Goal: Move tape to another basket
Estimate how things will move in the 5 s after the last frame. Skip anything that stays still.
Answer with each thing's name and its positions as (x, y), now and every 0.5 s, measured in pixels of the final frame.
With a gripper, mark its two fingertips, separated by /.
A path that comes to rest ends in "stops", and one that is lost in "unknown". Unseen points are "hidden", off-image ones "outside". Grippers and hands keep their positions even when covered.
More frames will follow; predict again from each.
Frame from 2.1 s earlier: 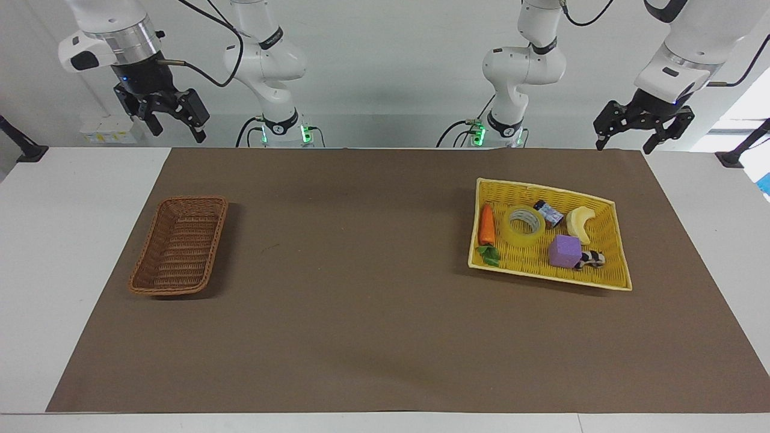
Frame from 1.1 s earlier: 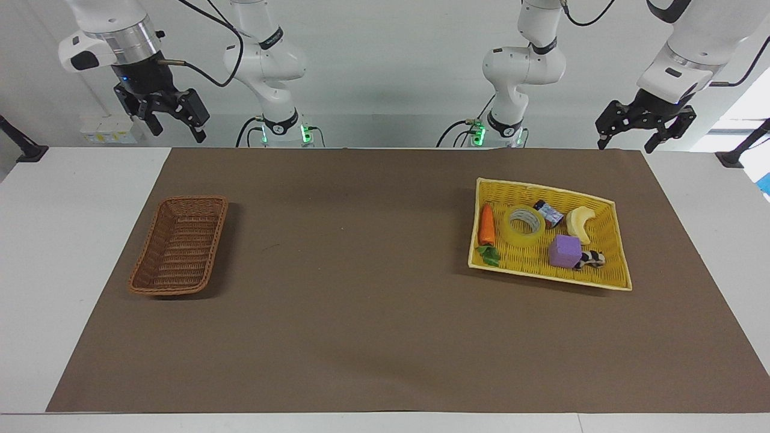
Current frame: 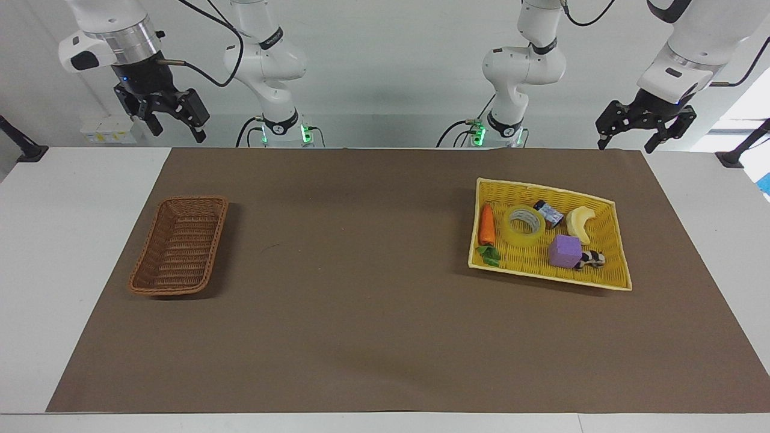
robot's left gripper: (603, 147)/(647, 149) (603, 147)/(647, 149) (603, 147)/(646, 150) (590, 155)/(632, 158) (555, 173)/(595, 176) (542, 194)/(578, 195) (526, 207)/(560, 209) (519, 218)/(551, 219) (516, 220)/(544, 221) (521, 221)/(538, 222) (526, 220)/(534, 221)

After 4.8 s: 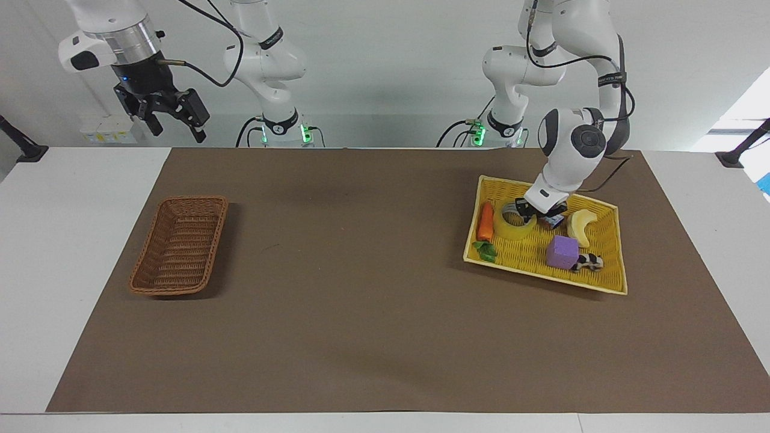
yellow tape roll: (515, 219) (517, 215) (535, 198) (541, 185) (502, 183) (461, 183) (445, 178) (422, 183) (404, 185) (397, 183) (383, 178)
robot's left gripper: (526, 221)/(534, 222) (530, 216)/(537, 216) (549, 200)/(557, 200) (565, 180)/(574, 179) (507, 181)/(516, 180) (471, 181)/(479, 180) (458, 176)/(465, 175) (434, 185)/(441, 184) (416, 184)/(423, 184) (410, 177)/(417, 178) (401, 174)/(408, 175)
robot's right gripper: (160, 133)/(200, 139) (160, 133)/(200, 139) (160, 133)/(200, 139) (160, 133)/(200, 139) (163, 130)/(203, 136) (199, 140)/(242, 140) (271, 170)/(312, 160) (350, 177)/(386, 159) (377, 193)/(411, 172) (374, 199)/(400, 182) (380, 189)/(383, 187)

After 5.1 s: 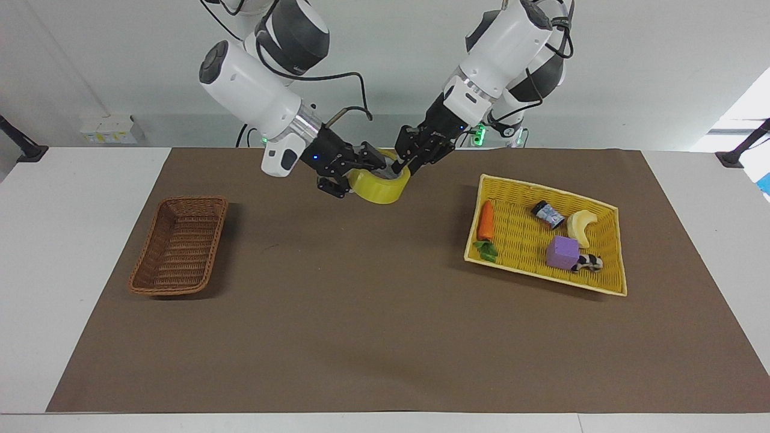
yellow tape roll: (380, 177) (268, 179) (206, 194) (194, 214) (187, 228) (181, 235) (179, 239) (175, 241) stops
robot's left gripper: (396, 171)/(408, 173) (432, 148)/(455, 155) (477, 173)/(504, 172) (541, 180)/(575, 179) (611, 174)/(651, 176) (612, 167)/(655, 169) stops
robot's right gripper: (372, 190)/(373, 189) (275, 193)/(275, 193) (201, 201)/(201, 201) (194, 222)/(194, 222) (179, 236)/(179, 236) (173, 241)/(183, 239) (145, 243)/(173, 235) (111, 241)/(150, 237) (157, 206)/(198, 211) (176, 151)/(214, 161) (183, 132)/(220, 142)

